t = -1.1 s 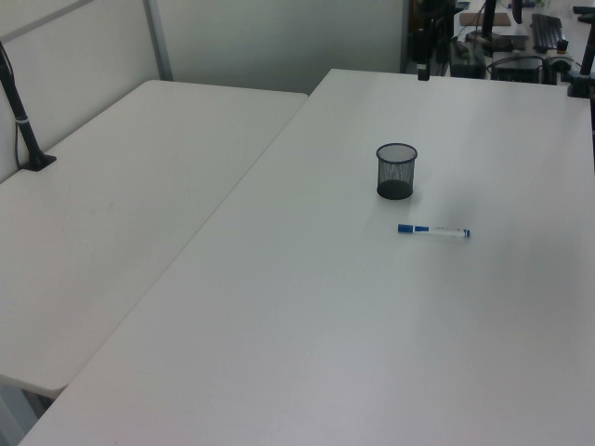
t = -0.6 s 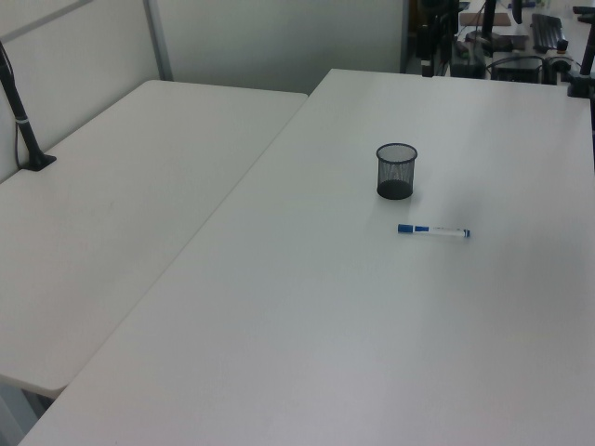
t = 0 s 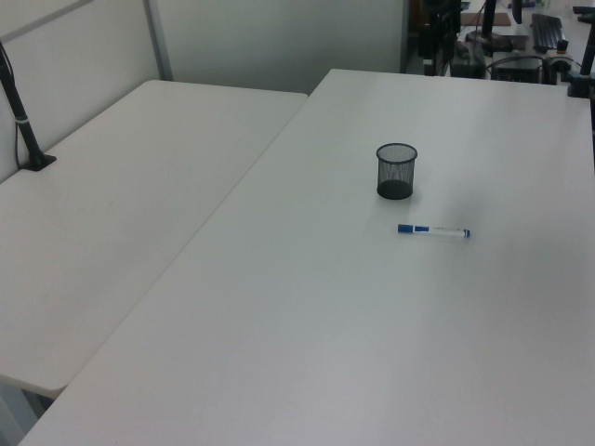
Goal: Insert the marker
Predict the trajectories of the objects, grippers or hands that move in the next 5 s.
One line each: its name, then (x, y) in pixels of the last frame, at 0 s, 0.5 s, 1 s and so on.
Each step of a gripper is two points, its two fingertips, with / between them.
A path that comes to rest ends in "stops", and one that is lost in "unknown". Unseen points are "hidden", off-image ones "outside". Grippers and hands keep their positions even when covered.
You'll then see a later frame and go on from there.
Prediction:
blue and white marker: (433, 230) (433, 230) (433, 230) (433, 230) (433, 230) (434, 233) (432, 224) (427, 184) (417, 124) (397, 115) (387, 131)
gripper: (447, 60)/(431, 76) (447, 68)/(429, 81) (427, 112)/(413, 128) (413, 159)/(402, 178) (406, 213)/(399, 236) (400, 230)/(397, 239) (399, 232)/(398, 236) (394, 171)/(392, 174) (386, 102)/(383, 105) (373, 88)/(369, 90) (363, 109)/(359, 112)

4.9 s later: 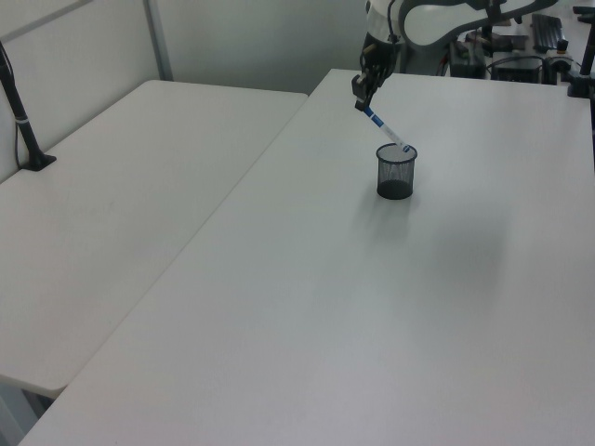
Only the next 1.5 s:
blue and white marker: (387, 129) (386, 144) (390, 163) (391, 164)
gripper: (364, 105)/(360, 108) (362, 122)/(358, 125) (375, 121)/(368, 127) (403, 106)/(385, 124)

